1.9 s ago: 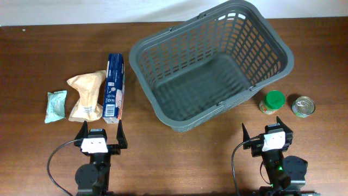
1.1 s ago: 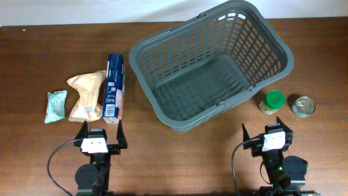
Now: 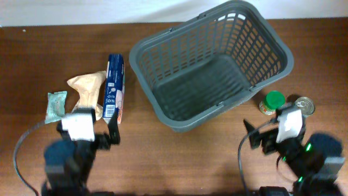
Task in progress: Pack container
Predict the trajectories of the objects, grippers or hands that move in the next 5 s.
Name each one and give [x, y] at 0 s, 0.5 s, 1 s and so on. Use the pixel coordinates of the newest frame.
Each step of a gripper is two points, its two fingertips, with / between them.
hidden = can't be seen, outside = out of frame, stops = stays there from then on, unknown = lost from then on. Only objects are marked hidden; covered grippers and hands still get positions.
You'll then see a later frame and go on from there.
grey plastic basket: [211, 66] [211, 66] [211, 66] [211, 66] [212, 65] [212, 64] [214, 60] [217, 55] [219, 54] [219, 54] [215, 54]
robot's left gripper: [78, 110]/[112, 111] [80, 62]/[113, 62] [101, 75]/[101, 75] [130, 104]/[130, 104] [181, 143]/[181, 143] [191, 140]/[191, 140] [183, 122]/[183, 122] [160, 94]/[160, 94] [104, 75]/[109, 76] [61, 75]/[72, 73] [65, 77]/[77, 75]
robot's right gripper: [248, 118]/[279, 107] [246, 68]/[274, 60] [263, 40]/[265, 40] [269, 53]/[269, 53] [269, 58]/[269, 58] [271, 64]/[271, 64] [269, 69]/[269, 69] [265, 72]/[265, 72] [307, 31]/[307, 31] [310, 42]/[310, 42] [284, 35]/[284, 35]

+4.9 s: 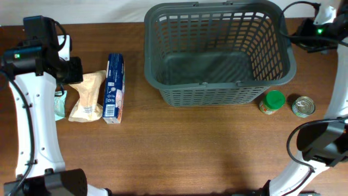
grey plastic basket: [219, 54] [201, 54] [190, 54] stops
long blue tissue pack: [114, 88] [114, 88] [114, 88] [114, 88] [114, 88] [114, 88] [102, 64] [102, 35] [149, 46] [186, 56] [184, 58]
robot's left gripper: [65, 76]/[76, 75] [65, 77]/[77, 75] [61, 77]/[81, 74] [73, 77]/[95, 75] [93, 85]/[111, 87] [114, 93]/[122, 95] [99, 70]/[102, 70] outside [183, 41]/[182, 45] [180, 47]/[178, 64] outside/[148, 28]
robot's right gripper: [289, 38]/[289, 38] [270, 34]/[270, 34] [275, 35]/[275, 35] outside outside stops

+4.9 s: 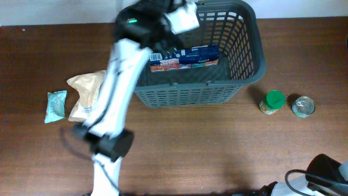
tan pouch: [87, 96] [88, 96] [89, 96] [126, 67] [162, 38] [198, 23] [212, 59] [206, 72] stops
robot's left gripper: [161, 9]/[175, 39] [23, 66]/[57, 60] [72, 86]/[96, 83] [84, 96]/[95, 93] [74, 33]/[74, 33] [194, 13]/[194, 13] [211, 57]/[211, 58] [196, 26]/[210, 52] [34, 5]/[77, 20] [43, 93]/[69, 89] [50, 109]/[71, 105]

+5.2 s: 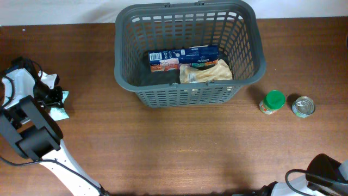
small teal packet: [58, 106] [129, 59] [182, 32] [171, 75] [166, 81] stops
robot's left gripper: [60, 107]/[62, 107] [49, 9]/[50, 9] [181, 27]/[181, 28] [174, 77]/[175, 78] [160, 37]/[175, 61] [46, 8]/[86, 18] [1, 47]/[38, 39] stops
robot's right gripper: outside outside outside outside outside outside [346, 49]/outside [305, 89]/[324, 107] [295, 99]/[313, 116] [294, 99]/[311, 116] [294, 103]/[309, 118]

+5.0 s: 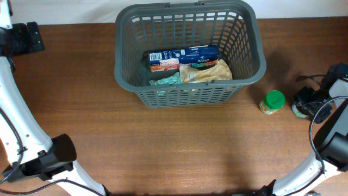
small tin can: [303, 107] [301, 107] [300, 107] [302, 104] [307, 97] hidden hidden [205, 65] stops
robot's right gripper: [294, 103]/[309, 118] [295, 103]/[311, 119] [293, 103]/[305, 114] [292, 103]/[304, 114] [300, 92]/[312, 103] [292, 21]/[313, 27] [200, 48]/[217, 43] [198, 63]/[219, 58] [297, 17]/[334, 21] [289, 76]/[311, 90] [265, 93]/[286, 105]

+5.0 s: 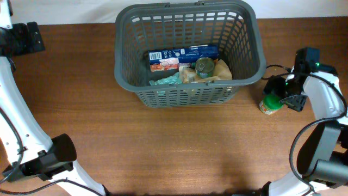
green-lidded jar: [272, 102] [272, 102] [272, 102] [273, 104] [280, 107] [281, 108] stops
robot's right gripper: [265, 93]/[286, 105] [263, 96]/[283, 108] [261, 98]/[281, 110] [264, 99]/[284, 111] [270, 105]/[289, 120] [270, 108]/[287, 122] [272, 107]/[290, 121] [276, 102]/[295, 115] [276, 104]/[295, 117] [275, 104]/[294, 117] [274, 106]/[292, 119]

